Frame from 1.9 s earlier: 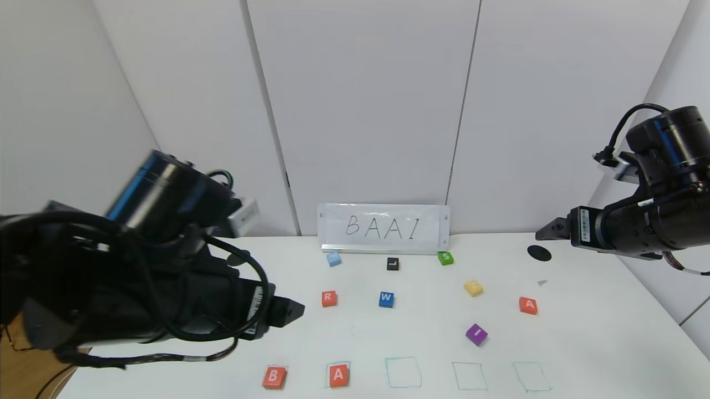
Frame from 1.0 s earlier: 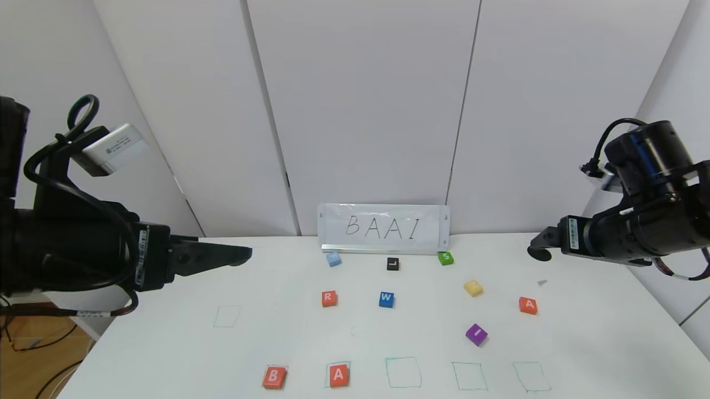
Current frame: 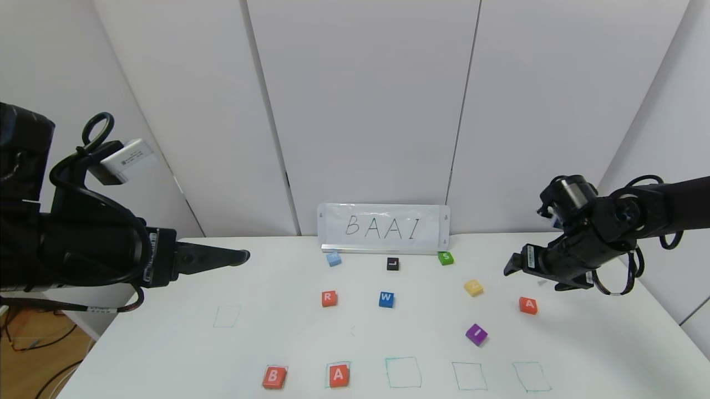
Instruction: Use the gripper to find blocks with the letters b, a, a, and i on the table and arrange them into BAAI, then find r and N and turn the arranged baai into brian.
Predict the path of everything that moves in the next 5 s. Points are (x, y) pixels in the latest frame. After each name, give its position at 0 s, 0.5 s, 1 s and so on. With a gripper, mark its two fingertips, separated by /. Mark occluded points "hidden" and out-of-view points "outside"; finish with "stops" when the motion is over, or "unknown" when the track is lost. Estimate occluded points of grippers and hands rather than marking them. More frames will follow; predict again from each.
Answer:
red letter A block: (528, 305) (528, 305) (528, 305) (528, 305) (528, 305) (531, 306) (526, 305) (513, 300) (473, 309) (434, 329) (407, 354)
robot's right gripper: (509, 278)/(560, 293) (514, 294)/(564, 307) (516, 302)/(566, 315) (512, 305)/(560, 317) (520, 308)/(548, 315) (527, 310)/(541, 313) (530, 307)/(544, 310) (515, 300)/(531, 302) (464, 310)/(481, 310) (417, 328)/(433, 328) (395, 359)/(411, 358)

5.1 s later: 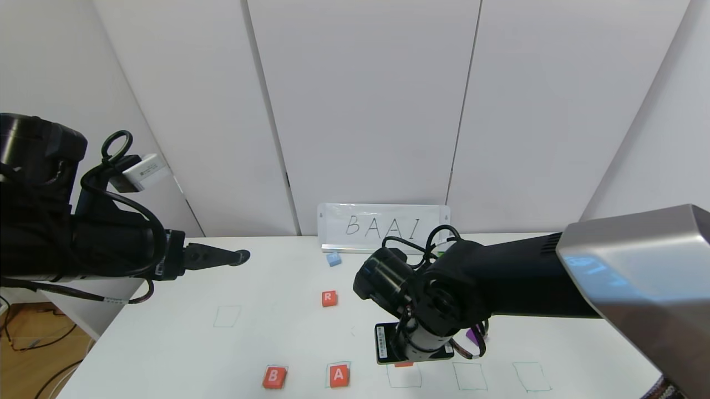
red letter A block: (404, 357) (408, 373) (408, 379) (407, 377) (405, 376) stops
robot's right gripper: (395, 361)/(411, 360) (400, 379)/(416, 377) (400, 385)/(416, 383) (399, 386)/(415, 384) (396, 383)/(411, 381) (395, 379)/(411, 377) (393, 380)/(413, 377) (382, 382)/(422, 377) (379, 368)/(428, 363) (396, 337)/(450, 339) (422, 314)/(477, 334)

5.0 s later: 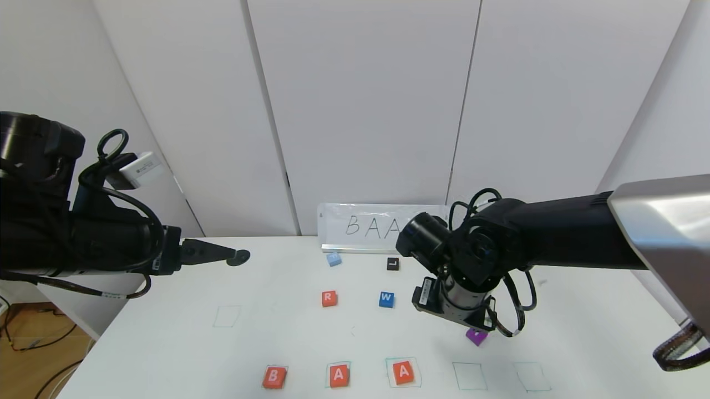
robot's right gripper: (422, 314)/(477, 334) (445, 318)/(497, 342) (456, 318)/(506, 346) (461, 319)/(509, 349) (458, 323)/(505, 354) (457, 325)/(503, 357) (456, 325)/(503, 357) (455, 326)/(502, 358) (468, 334)/(488, 348) stops

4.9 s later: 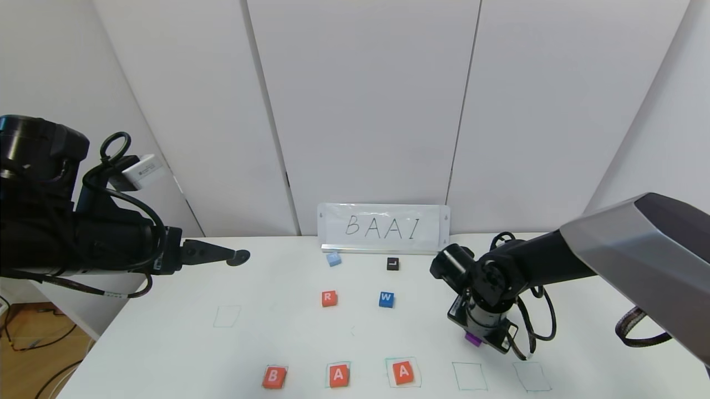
purple letter I block: (475, 336) (472, 334) (472, 348) (474, 366) hidden hidden hidden hidden hidden hidden (470, 377)
robot's right gripper: (471, 336)/(485, 345) (467, 333)/(482, 341) (466, 348)/(483, 354) (466, 369)/(483, 371) (466, 375)/(482, 376) (470, 384)/(486, 385) (467, 382)/(483, 382) (465, 382)/(481, 382) (458, 382)/(489, 382) (451, 381)/(496, 382) (450, 373)/(501, 373)

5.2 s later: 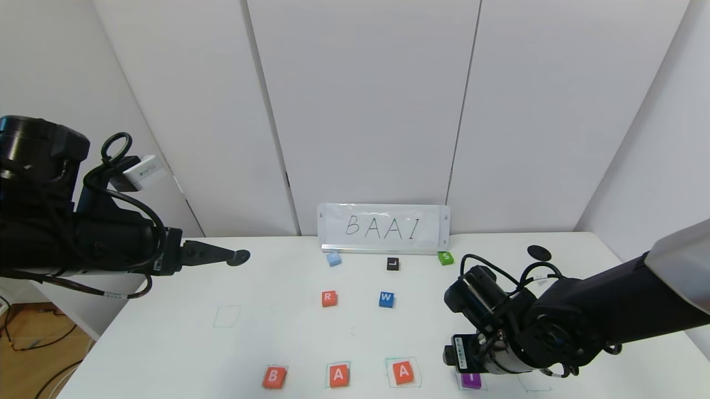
robot's left gripper: (177, 254)/(229, 256) (165, 249)/(219, 253) (91, 274)/(156, 288) outside outside outside outside outside outside outside outside
robot's right gripper: (450, 365)/(503, 366) (454, 335)/(510, 335) (509, 298)/(577, 296) (703, 283)/outside outside stops

